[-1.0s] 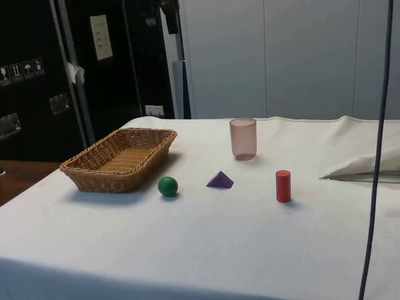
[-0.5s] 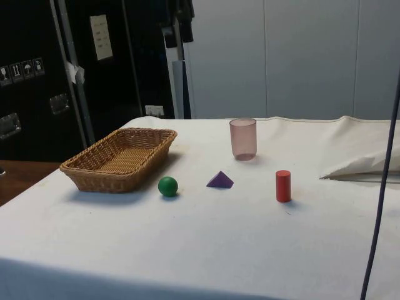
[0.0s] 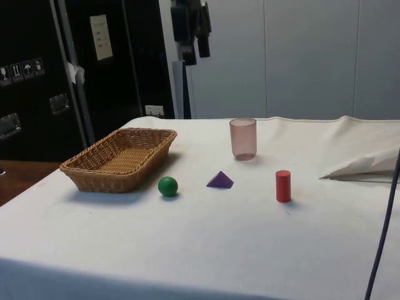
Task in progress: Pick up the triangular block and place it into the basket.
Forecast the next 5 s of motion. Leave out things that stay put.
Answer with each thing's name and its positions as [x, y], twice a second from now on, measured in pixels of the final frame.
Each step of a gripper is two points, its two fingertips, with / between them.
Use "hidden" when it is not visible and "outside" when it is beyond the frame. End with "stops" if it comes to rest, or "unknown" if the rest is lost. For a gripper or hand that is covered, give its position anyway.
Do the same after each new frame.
black robot gripper: [190, 64]/[205, 56] [198, 87]/[213, 77] [205, 110]/[221, 98] [209, 128]/[224, 114] [212, 145]/[226, 130] [214, 162]/[228, 145] [215, 171]/[227, 153] [214, 180]/[225, 161] [214, 182]/[226, 163] [216, 184]/[228, 166] [220, 181]/[226, 172]

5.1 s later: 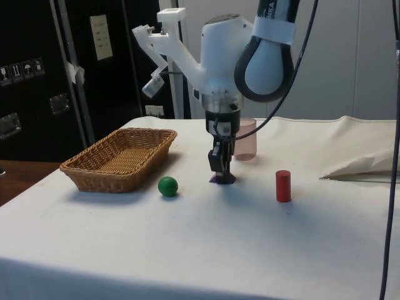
purple triangular block: [223, 177] [216, 160] [208, 140] [197, 121] [176, 112] [160, 115] [145, 117] [132, 122] [132, 140] [130, 153] [134, 157]
black robot gripper: [221, 181]/[225, 173] [214, 164]/[218, 156] [205, 143]/[209, 136] [194, 124]/[199, 118] [174, 114]/[179, 109] [157, 116]/[163, 111] [141, 118]/[147, 113] [128, 124]/[135, 119] [129, 143]/[135, 137] [124, 156]/[133, 148] [116, 159]/[136, 143]

